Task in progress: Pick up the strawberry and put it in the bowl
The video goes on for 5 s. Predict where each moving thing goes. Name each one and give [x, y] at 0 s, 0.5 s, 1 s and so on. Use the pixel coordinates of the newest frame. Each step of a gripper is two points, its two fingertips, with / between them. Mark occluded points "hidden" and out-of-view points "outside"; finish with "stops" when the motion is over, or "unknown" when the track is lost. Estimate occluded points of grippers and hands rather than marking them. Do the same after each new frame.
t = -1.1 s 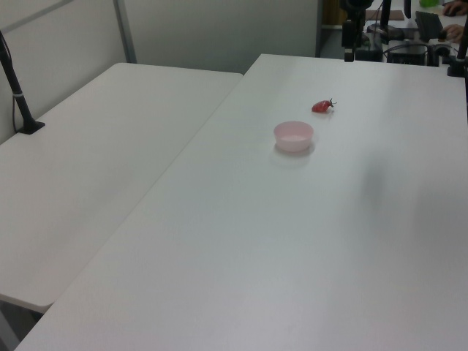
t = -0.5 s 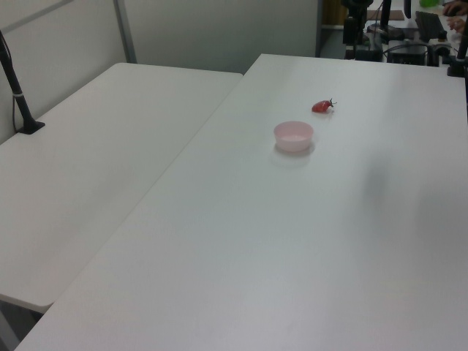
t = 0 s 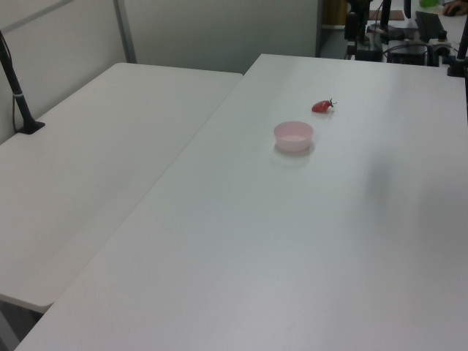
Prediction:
red strawberry: [322, 107] [322, 107] [322, 107] [322, 107] [322, 107] [322, 107] [322, 106] [319, 102] [302, 78] [290, 108] [292, 138]
gripper: [360, 41]/[353, 54] [344, 47]/[334, 60] [322, 76]/[309, 90] [324, 87]/[315, 102] [327, 100]/[323, 115] [324, 105]/[322, 114] [323, 105]/[321, 113] [320, 102]/[317, 109] [303, 78]/[299, 84] [292, 109]/[289, 116] [297, 111]/[292, 125]

